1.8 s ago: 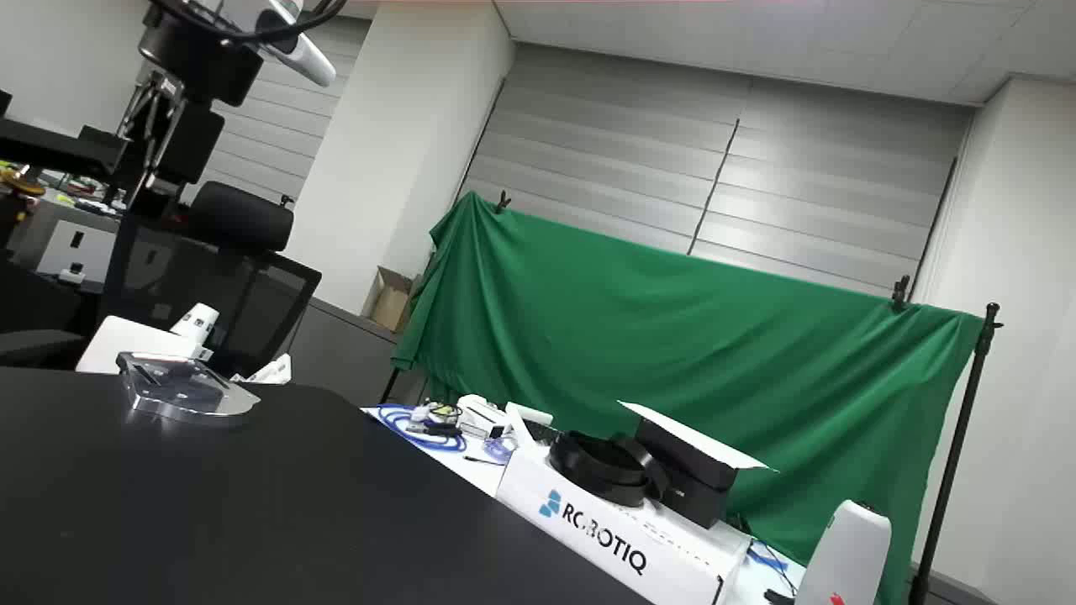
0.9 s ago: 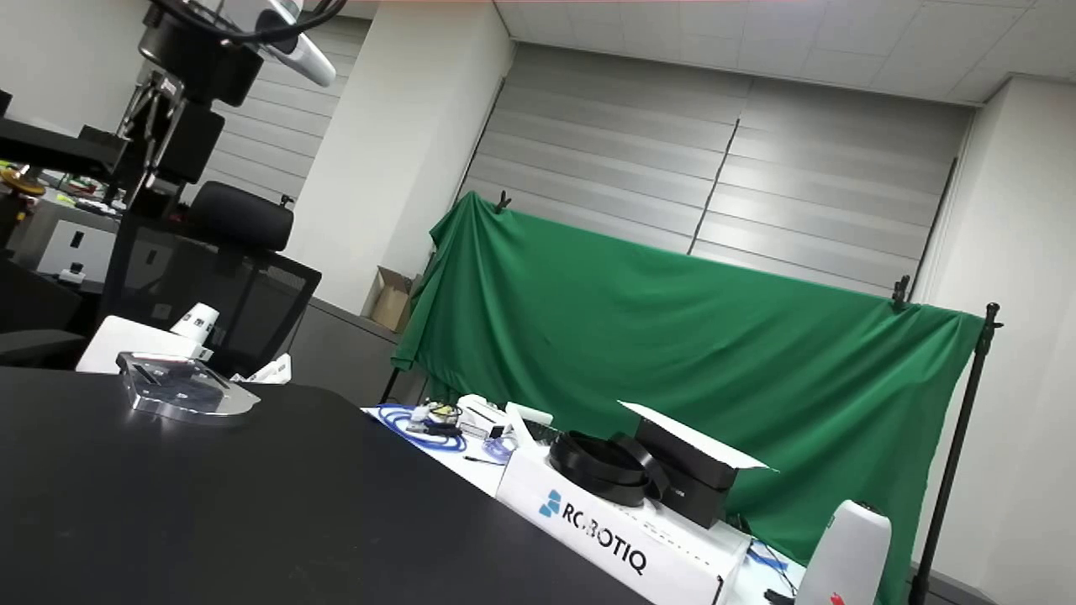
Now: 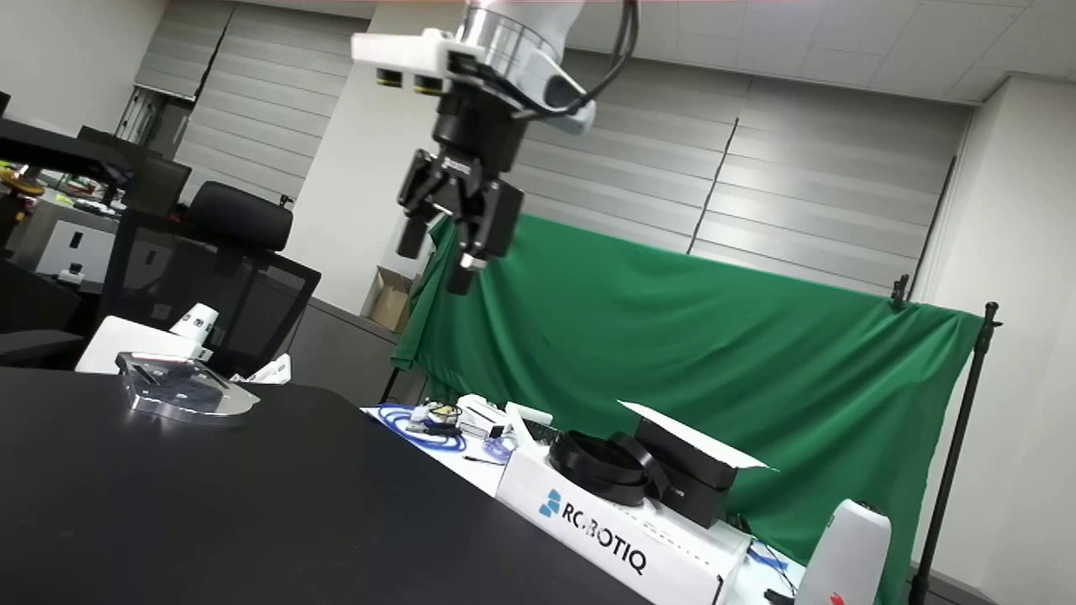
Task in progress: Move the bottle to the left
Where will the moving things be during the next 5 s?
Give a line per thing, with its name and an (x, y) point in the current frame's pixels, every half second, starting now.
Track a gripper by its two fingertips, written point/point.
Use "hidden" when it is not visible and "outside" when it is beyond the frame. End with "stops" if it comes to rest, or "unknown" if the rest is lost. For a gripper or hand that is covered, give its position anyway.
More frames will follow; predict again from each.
gripper: (455, 292)/(410, 260) (594, 338)/(542, 306) (764, 362)/(686, 330) (979, 458)/(845, 405) (1045, 547)/(895, 475) (1013, 538)/(876, 472) outside/(778, 542) outside outside outside outside

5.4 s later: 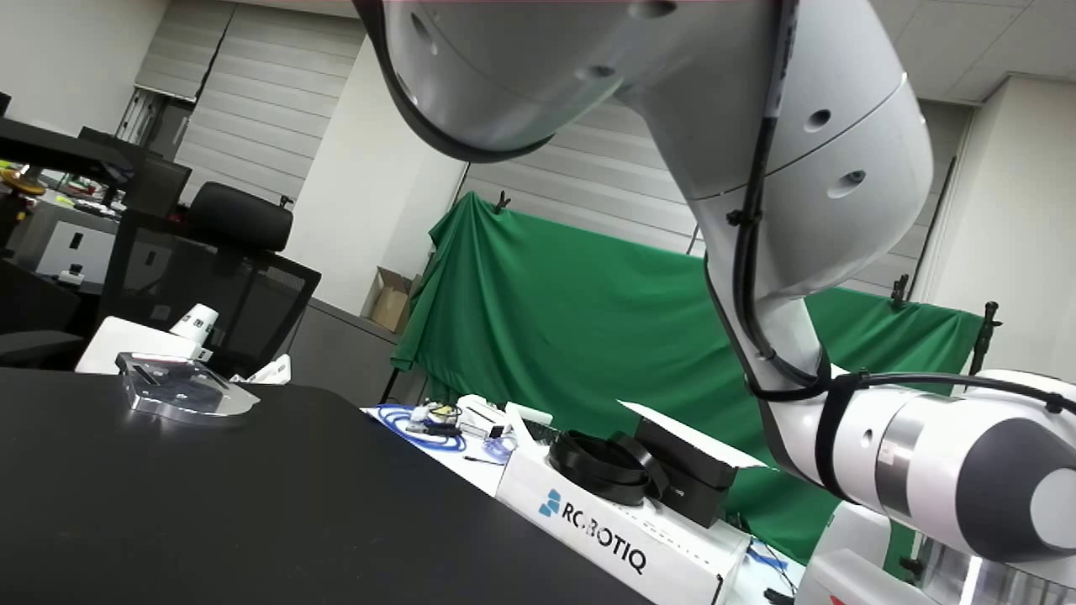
white supplement bottle: hidden hidden hidden (660, 529) (545, 474) (456, 489) (382, 537) (360, 568) (338, 598) hidden hidden
gripper: outside outside outside (687, 509)/(662, 490) (564, 448)/(544, 432) (504, 457)/(478, 439) (434, 510)/(399, 481) (384, 599)/(340, 562) outside/(323, 598) outside outside

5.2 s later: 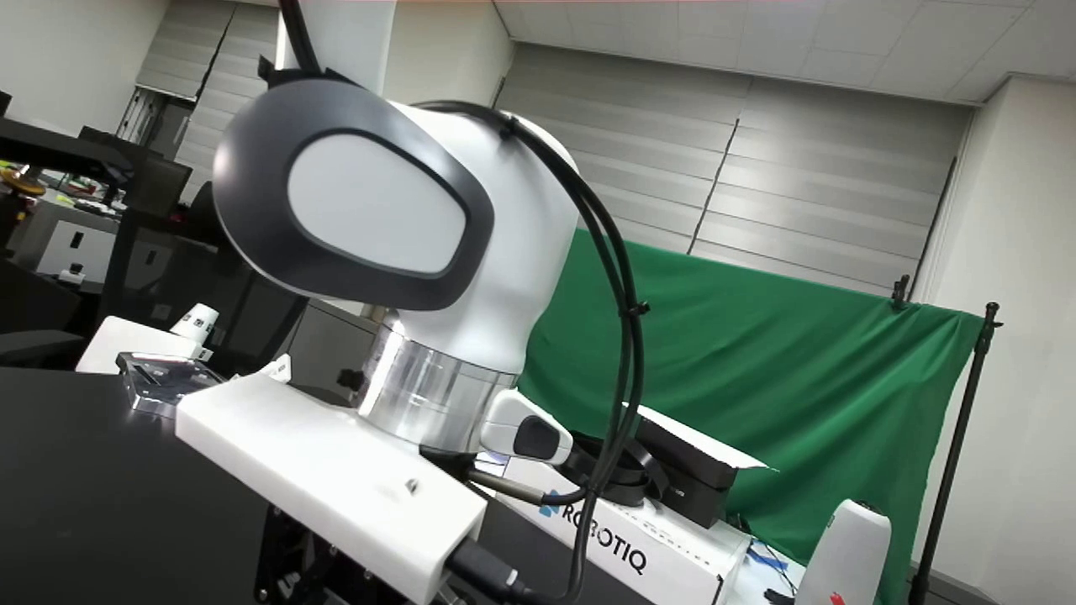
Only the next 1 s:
gripper: outside outside/(305, 588) (482, 543)/(377, 479)

